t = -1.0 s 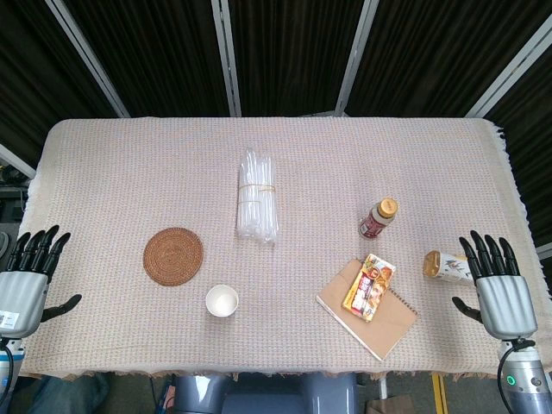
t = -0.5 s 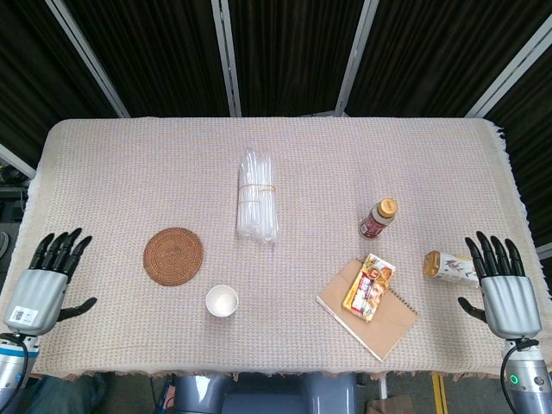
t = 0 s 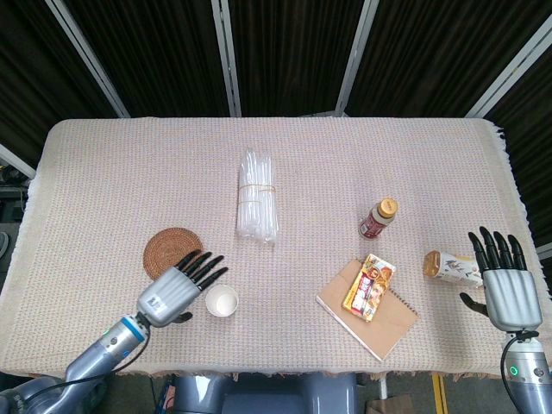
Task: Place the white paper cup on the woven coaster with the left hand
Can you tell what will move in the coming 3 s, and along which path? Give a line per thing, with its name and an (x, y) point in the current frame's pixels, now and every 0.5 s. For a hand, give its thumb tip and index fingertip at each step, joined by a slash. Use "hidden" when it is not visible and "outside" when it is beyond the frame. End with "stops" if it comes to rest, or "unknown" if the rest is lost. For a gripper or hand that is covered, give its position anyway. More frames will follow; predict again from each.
white paper cup: (222, 301) (222, 301) (213, 287) (186, 258) (164, 247) stops
left robot hand: (191, 315)/(227, 269) (223, 317)/(256, 286) (213, 300)/(235, 271) (184, 272)/(201, 240) (161, 263)/(181, 223) (142, 263)/(159, 208) (113, 260)/(116, 198)
right robot hand: (461, 294)/(470, 233) (473, 291)/(486, 229) (473, 290)/(487, 229) (470, 292)/(483, 230) (469, 292)/(481, 230) (468, 294)/(480, 232) (464, 297)/(476, 235)

